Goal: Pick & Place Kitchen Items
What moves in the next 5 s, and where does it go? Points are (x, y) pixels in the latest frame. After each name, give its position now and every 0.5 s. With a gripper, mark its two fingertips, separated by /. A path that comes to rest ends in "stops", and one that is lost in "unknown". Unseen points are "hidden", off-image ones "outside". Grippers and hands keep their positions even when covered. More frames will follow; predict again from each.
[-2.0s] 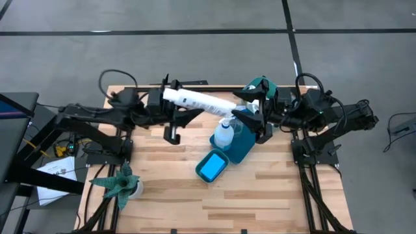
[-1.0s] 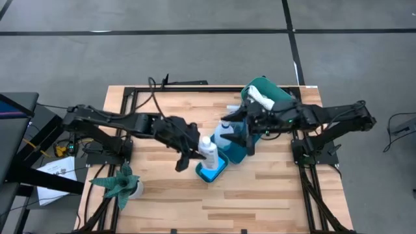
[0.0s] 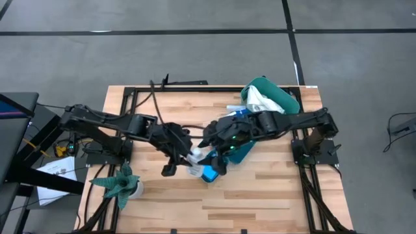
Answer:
white plastic bottle: (195, 162) (189, 164) (190, 163) (192, 161) (194, 165) (194, 166) (194, 166) (195, 167) (200, 172) (212, 176) (233, 174)
robot's left gripper: (193, 163)/(192, 166) (187, 163)/(185, 167) (187, 165)/(185, 168) (189, 160)/(187, 164) (192, 164)/(190, 168) (191, 165)/(189, 169) (191, 165)/(189, 169) (191, 164)/(188, 170) (181, 157)/(174, 169) (167, 147)/(162, 157) (170, 136)/(167, 146)
robot's right gripper: (198, 162)/(199, 147) (189, 159)/(191, 144) (189, 162)/(190, 147) (190, 162)/(191, 147) (189, 162)/(191, 147) (188, 160)/(189, 145) (188, 159)/(189, 154) (188, 160)/(188, 155) (190, 162)/(190, 156) (205, 170)/(207, 165) (232, 165)/(236, 161)

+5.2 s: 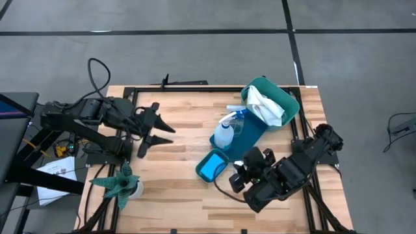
white plastic bottle: (241, 173) (255, 172) (265, 159) (263, 142) (255, 139) (249, 140) (245, 140) (244, 142) (243, 141) (240, 140) (239, 140)
robot's left gripper: (174, 133)/(172, 142) (187, 115)/(187, 123) (199, 107)/(199, 114) stops
robot's right gripper: (235, 164)/(239, 161) (252, 166)/(256, 162) (270, 154)/(274, 151) (264, 133)/(268, 131) (256, 128)/(261, 127) (248, 131)/(253, 129) (244, 132)/(249, 130) (244, 134)/(248, 132) (241, 134)/(246, 132) (239, 132)/(243, 130) (238, 134)/(243, 132)

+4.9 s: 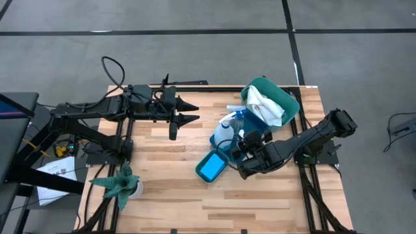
robot's left gripper: (199, 109)/(200, 117) (199, 109)/(200, 117) (199, 109)/(200, 117) (199, 109)/(200, 117) (199, 109)/(200, 117) (199, 109)/(200, 117) (199, 109)/(200, 117) (199, 109)/(200, 116) (195, 108)/(196, 116) (182, 108)/(183, 115) (173, 119)/(173, 119)
robot's right gripper: (238, 135)/(242, 132) (236, 136)/(241, 134) (235, 135)/(240, 132) (234, 135)/(238, 133) (233, 135)/(240, 131) (232, 134)/(241, 129) (235, 133)/(244, 128) (249, 131)/(258, 127) (270, 133)/(271, 132) (277, 138)/(277, 138) (272, 152)/(272, 152)

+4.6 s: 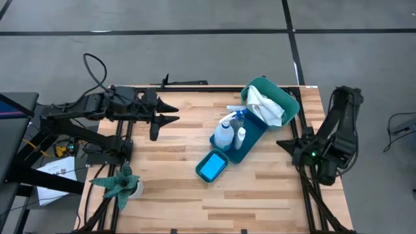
robot's left gripper: (180, 110)/(180, 117) (173, 120)/(173, 120) (177, 132)/(177, 132) (163, 136)/(163, 136) (161, 136)/(161, 136) (163, 136)/(163, 136) (163, 136)/(163, 136) (163, 136)/(163, 136) (163, 136)/(163, 136) (164, 137)/(164, 137) (166, 139)/(166, 139)
robot's right gripper: (277, 141)/(277, 141) (271, 152)/(272, 152) (267, 149)/(267, 149) (261, 145)/(261, 145) (258, 140)/(258, 140) (247, 137)/(247, 137) (241, 140)/(241, 140) (263, 152)/(263, 152) (267, 154)/(267, 154) (263, 149)/(263, 149) (262, 142)/(262, 142)

